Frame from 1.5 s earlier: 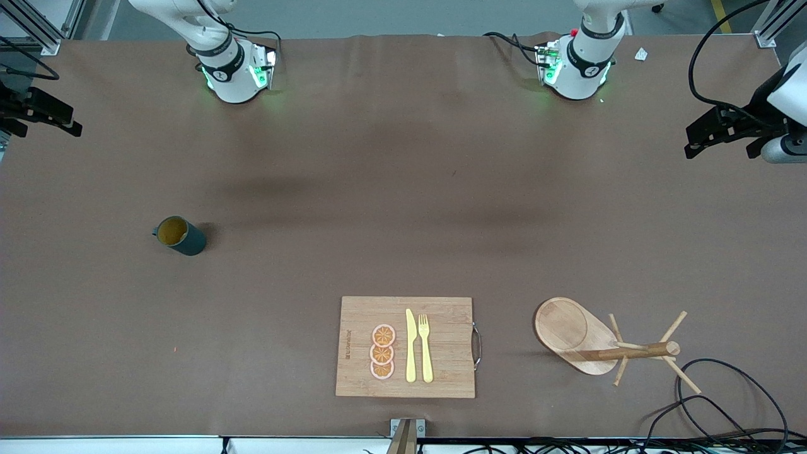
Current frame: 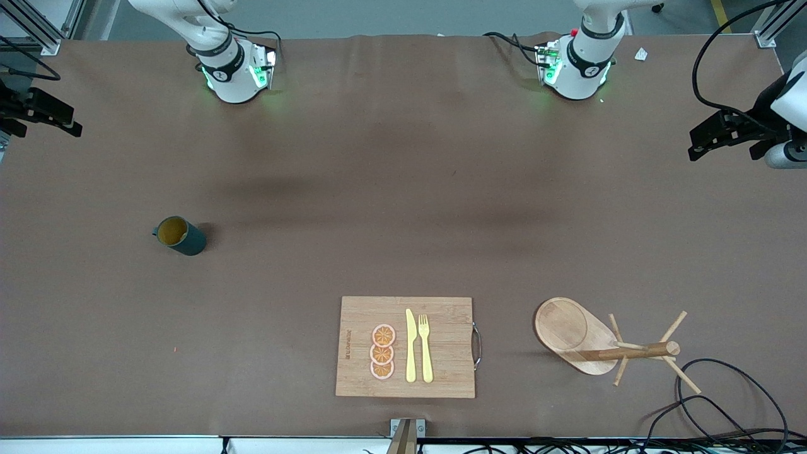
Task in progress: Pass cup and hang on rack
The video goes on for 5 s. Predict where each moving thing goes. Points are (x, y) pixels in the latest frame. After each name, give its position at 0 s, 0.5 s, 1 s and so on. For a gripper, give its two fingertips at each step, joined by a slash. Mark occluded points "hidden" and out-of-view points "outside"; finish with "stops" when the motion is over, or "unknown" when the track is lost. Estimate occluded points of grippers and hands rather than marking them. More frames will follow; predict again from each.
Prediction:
robot's left gripper: (694, 156)/(750, 155) (694, 156)/(750, 155) (694, 156)/(750, 155) (693, 155)/(750, 154) (693, 155)/(750, 154) (691, 154)/(748, 154) (690, 155)/(747, 154) (692, 156)/(749, 155) (692, 168)/(749, 168) (690, 182)/(746, 181) (689, 191)/(743, 190)
robot's right gripper: (27, 132)/(78, 132) (26, 133)/(78, 132) (27, 133)/(78, 132) (27, 133)/(78, 132) (27, 133)/(78, 132) (26, 133)/(78, 132) (26, 133)/(78, 132) (26, 133)/(77, 132) (25, 132)/(76, 132) (58, 179)/(104, 179) (77, 235)/(116, 226)

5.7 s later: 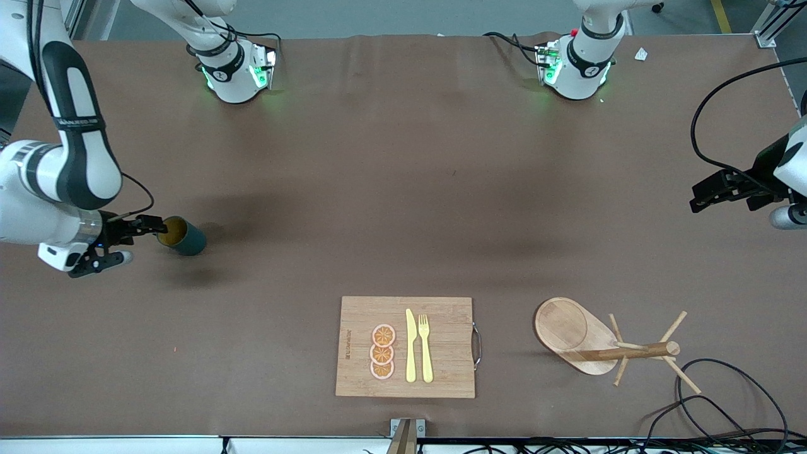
dark teal mug: (180, 236) (184, 233) (188, 231) (191, 228) (256, 217) (327, 206) (392, 205) (416, 203) stops
robot's left gripper: (696, 208)/(748, 206) (696, 210)/(748, 208) (696, 210)/(748, 208) (696, 212)/(748, 210) (696, 213)/(748, 211) (694, 215)/(746, 212) (681, 222)/(731, 220) (674, 228)/(723, 225) (641, 237)/(686, 231) (613, 237)/(658, 226) (551, 233)/(595, 219)
robot's right gripper: (132, 240)/(163, 229) (149, 242)/(179, 228) (163, 239)/(176, 231) (172, 234)/(173, 233) (220, 220)/(222, 220) (311, 201)/(313, 201) (379, 198)/(380, 198) (402, 196)/(403, 197) (398, 195)/(413, 198) (374, 199)/(408, 204) (255, 212)/(295, 210)

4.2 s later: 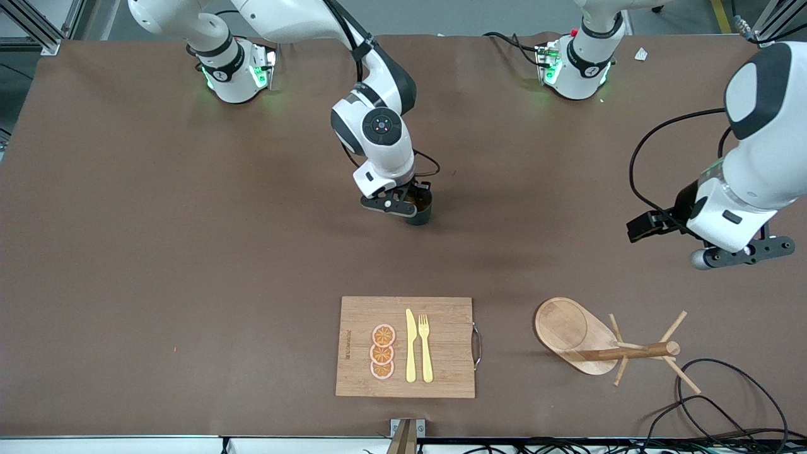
robot's left gripper: (634, 237)/(680, 229) (592, 235)/(637, 224) (531, 231)/(574, 214) (462, 218)/(500, 199) (415, 188)/(449, 167) (403, 180)/(432, 157) (390, 183)/(418, 162) (384, 189)/(408, 169) (388, 195)/(408, 176) (392, 199)/(408, 182) (394, 200)/(404, 190)
robot's right gripper: (394, 195)/(417, 199) (345, 199)/(382, 203) (217, 218)/(258, 215) (109, 229)/(151, 221) (54, 208)/(103, 201) (46, 207)/(96, 201) (43, 196)/(91, 196) (46, 165)/(95, 166) (39, 143)/(88, 143) (30, 134)/(80, 135) (32, 133)/(83, 133)

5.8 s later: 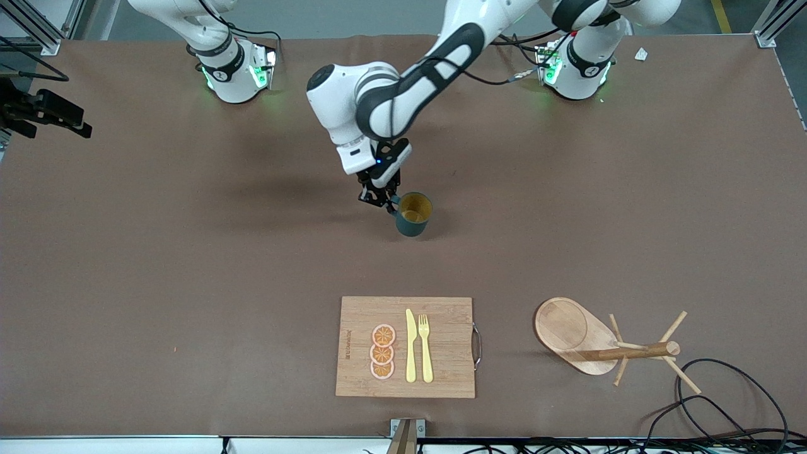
dark teal mug: (411, 214) (449, 226) (506, 243) (571, 263) (611, 285) (607, 306) (603, 326) (600, 337) (604, 343) (607, 342) (611, 341)
robot's left gripper: (392, 209)/(396, 203) (422, 217)/(426, 210) (491, 238)/(494, 229) (569, 252)/(571, 242) (613, 276)/(612, 266) (617, 309)/(613, 298) (616, 324)/(613, 313) (616, 335)/(612, 324) (622, 340)/(617, 329) (623, 341)/(618, 331) (629, 337)/(624, 327)

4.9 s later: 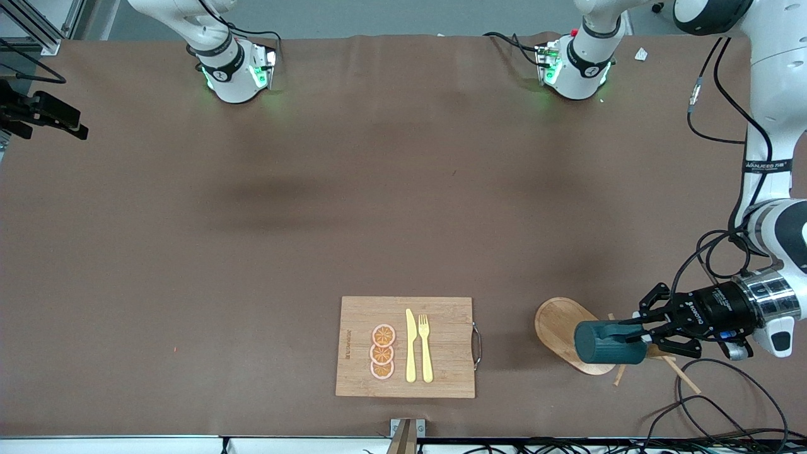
dark teal mug: (610, 342) (616, 337) (622, 337) (623, 338) (621, 345) (619, 356) stops
robot's left gripper: (629, 339)/(624, 329) (635, 332)/(630, 322) (643, 333)/(638, 323) (642, 331)/(638, 322) (647, 340)/(633, 310) (658, 322)/(645, 283) (637, 270)/(650, 243) (641, 243)/(683, 229) (692, 207)/(748, 198) (689, 155)/(744, 149) (669, 143)/(722, 139)

